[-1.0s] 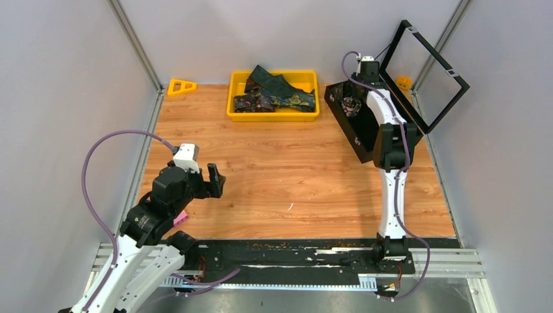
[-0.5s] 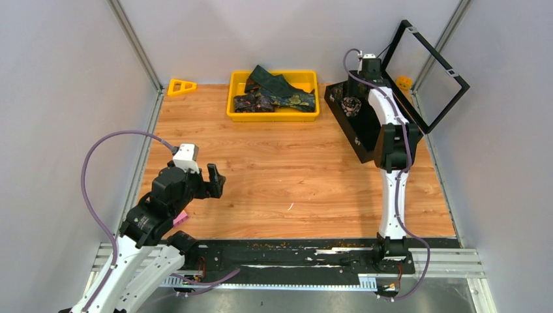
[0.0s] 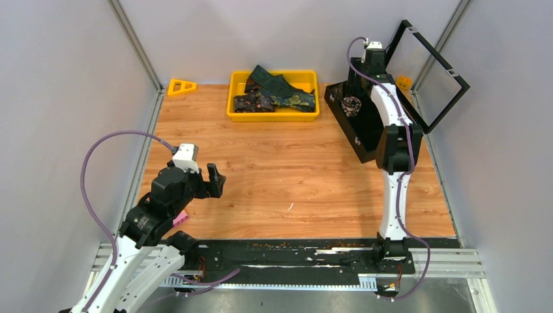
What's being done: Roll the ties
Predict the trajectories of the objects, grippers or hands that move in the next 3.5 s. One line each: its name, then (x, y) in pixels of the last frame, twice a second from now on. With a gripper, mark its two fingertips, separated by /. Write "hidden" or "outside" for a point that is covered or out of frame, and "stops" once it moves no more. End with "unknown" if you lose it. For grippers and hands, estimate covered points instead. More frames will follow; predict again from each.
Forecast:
robot's right gripper: (353, 79)/(370, 80) (355, 76)/(377, 79) (355, 80)/(368, 83) (354, 81)/(366, 85) (353, 83)/(367, 87) (354, 70)/(374, 77) (328, 79)/(351, 82) (328, 127)/(351, 128)

